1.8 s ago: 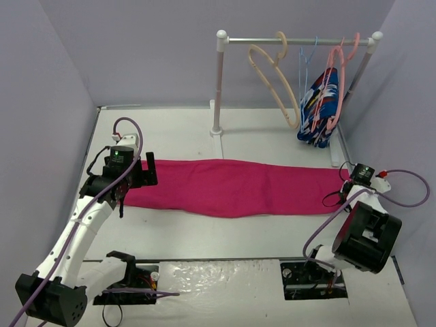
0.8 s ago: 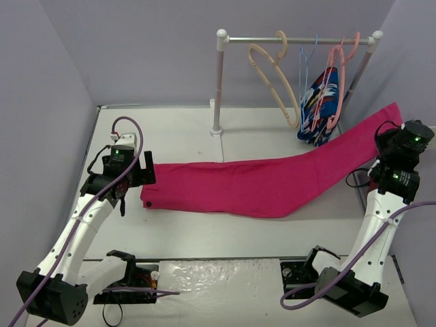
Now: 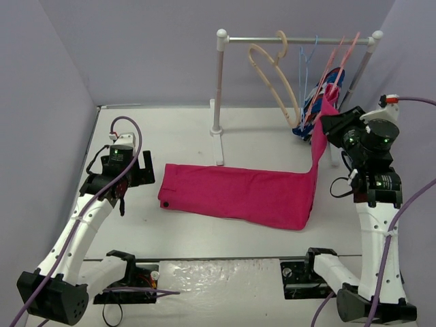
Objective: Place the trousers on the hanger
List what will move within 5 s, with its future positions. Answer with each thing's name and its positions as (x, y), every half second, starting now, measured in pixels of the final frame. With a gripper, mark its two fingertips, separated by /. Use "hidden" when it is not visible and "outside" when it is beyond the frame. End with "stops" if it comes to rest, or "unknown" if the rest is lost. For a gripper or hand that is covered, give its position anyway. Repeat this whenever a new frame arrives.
magenta trousers: (253, 191) (245, 186) (232, 186) (229, 193) (226, 193) stops
beige plastic hanger: (276, 82) (266, 82) (259, 82) stops
left gripper: (104, 157)/(146, 151) (104, 157)/(147, 151) (105, 157)/(147, 152) (105, 157)/(147, 152) (105, 157)/(147, 152) (105, 157)/(147, 152) (123, 152)/(161, 149) (144, 150)/(178, 148) (162, 153)/(189, 149) (168, 156)/(184, 153) (174, 152)/(179, 151)
right gripper: (321, 118)/(322, 123) (252, 120)/(254, 125) (220, 133)/(222, 136) (205, 152)/(208, 150) (191, 160)/(194, 158) (173, 168)/(180, 166) (213, 173)/(225, 173) (250, 178)/(267, 182) (266, 183)/(285, 189) stops

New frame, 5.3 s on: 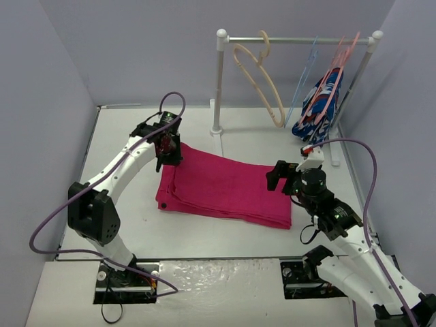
magenta trousers: (223, 188) (218, 193) (215, 193) (213, 193) (205, 193) (196, 189) stops
left gripper: (172, 142)/(178, 142) (162, 161)/(169, 160) (159, 159)/(174, 157) (155, 157)/(179, 154) (143, 174)/(162, 169) (128, 157)/(148, 151) (136, 175)/(154, 170) (118, 154)/(148, 146) (103, 155)/(144, 148) (102, 158)/(145, 153) (103, 159)/(146, 154)
right gripper: (269, 184)/(286, 191) (262, 194)/(277, 197) (259, 192)/(273, 195) (256, 189)/(268, 193) (246, 196)/(255, 198) (235, 186)/(244, 189) (248, 202)/(257, 204) (253, 182)/(266, 185) (262, 117)/(277, 118) (263, 101)/(276, 100) (265, 95)/(271, 94)

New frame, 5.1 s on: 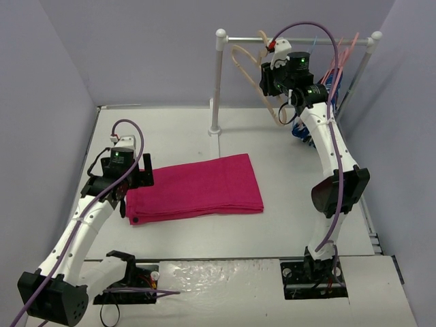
magenta trousers: (196, 189) (196, 189) (196, 189) (196, 189) (192, 190) (185, 191) stops
beige plastic hanger: (260, 80) (260, 78) (260, 100) (259, 143) (258, 164) (258, 175) (266, 174) (271, 177) (270, 179) (263, 180) (259, 181)
left gripper: (104, 159)/(146, 154) (105, 159)/(148, 154) (114, 158)/(155, 154) (129, 157)/(168, 154) (145, 165)/(179, 163) (149, 174)/(176, 174) (192, 168)/(220, 169) (233, 166)/(255, 169) (241, 169)/(257, 171) (239, 170)/(246, 172) (240, 166)/(245, 168)
right gripper: (266, 94)/(270, 93) (267, 92)/(271, 91) (267, 113)/(270, 113) (265, 156)/(269, 156) (265, 177)/(269, 178) (265, 189)/(269, 191) (271, 191)/(275, 192) (275, 195)/(278, 196) (273, 197)/(277, 198) (268, 198)/(272, 200) (264, 198)/(267, 201)

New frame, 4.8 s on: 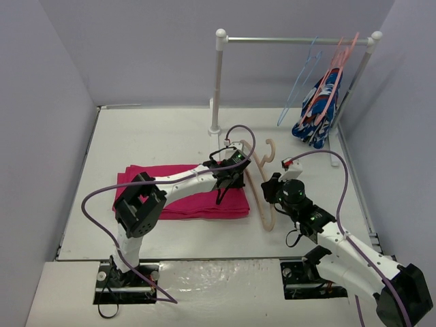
magenta trousers: (181, 191) (188, 190) (193, 189) (193, 189) (193, 189) (193, 189) (193, 189) (193, 189) (193, 190) (192, 190) (189, 192)
beige plastic hanger: (261, 181) (256, 182) (252, 183) (248, 183) (244, 184) (242, 185) (242, 185) (242, 185) (241, 186) (236, 187) (234, 189)
left gripper: (238, 168)/(243, 169) (241, 165)/(246, 166) (241, 161)/(249, 163) (221, 154)/(240, 156) (219, 153)/(231, 167) (236, 162)/(245, 178) (240, 164)/(247, 176) (242, 167)/(246, 173) (241, 171)/(243, 175) (236, 173)/(238, 177) (234, 175)/(236, 179)
right gripper: (266, 198)/(269, 200) (261, 199)/(265, 201) (258, 199)/(261, 202) (254, 200)/(258, 202) (250, 201)/(253, 204) (248, 202)/(251, 204) (248, 202)/(251, 204) (247, 202)/(252, 204) (242, 198)/(256, 202) (252, 180)/(267, 184) (242, 184)/(254, 189)

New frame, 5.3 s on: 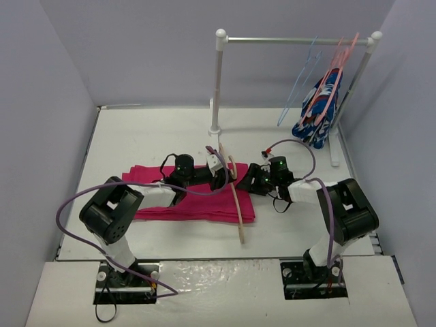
magenta trousers: (188, 193) (191, 190) (201, 186) (209, 181) (213, 180) (217, 180) (220, 177) (222, 177) (224, 179) (225, 179) (221, 169)
beige plastic hanger: (233, 190) (228, 189) (225, 188) (221, 184) (222, 187) (219, 187) (217, 187) (216, 186) (214, 181) (212, 174) (211, 158)
left gripper: (233, 176)/(235, 180) (228, 175)/(229, 179) (224, 171)/(225, 175) (220, 165)/(221, 171) (220, 167)/(221, 172) (219, 168)/(219, 173) (217, 166)/(218, 171) (216, 165)/(216, 171) (213, 161)/(214, 167) (212, 153)/(213, 160) (212, 135)/(213, 141)
right gripper: (237, 187)/(247, 191) (243, 181)/(245, 183) (246, 172)/(248, 174) (251, 166)/(253, 168) (253, 164)/(255, 166) (257, 161)/(259, 163) (263, 161)/(265, 163) (267, 166)/(269, 168) (271, 177)/(273, 179) (270, 185)/(272, 187) (247, 182)/(249, 184)

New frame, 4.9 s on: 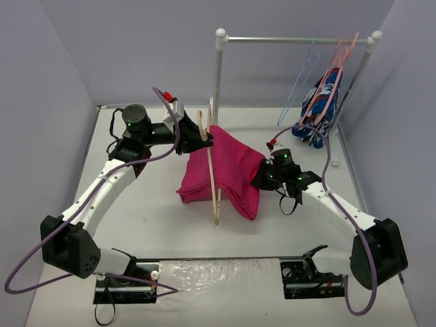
magenta trousers: (223, 171) (212, 162) (209, 162) (202, 164) (202, 161) (216, 154) (217, 158) (230, 166) (235, 152) (231, 142) (230, 141)
beige plastic hanger: (211, 161) (210, 147) (210, 144) (212, 146) (219, 140) (231, 136) (233, 135) (241, 140) (244, 132) (245, 126) (245, 125)
left gripper: (212, 138)/(213, 144) (211, 122)/(213, 128) (209, 119)/(212, 124) (212, 121)/(216, 125) (216, 116)/(221, 120) (228, 112)/(233, 115) (230, 109)/(236, 114) (193, 108)/(216, 121) (202, 132)/(233, 170) (221, 153)/(250, 191) (224, 152)/(254, 186)
right gripper: (251, 183)/(253, 185) (230, 178)/(232, 180) (234, 175)/(247, 176) (252, 168)/(270, 166) (246, 170)/(263, 165) (240, 156)/(253, 157) (249, 152)/(254, 153) (254, 154)/(259, 156) (260, 153)/(265, 155) (261, 149)/(265, 151) (260, 149)/(265, 151)

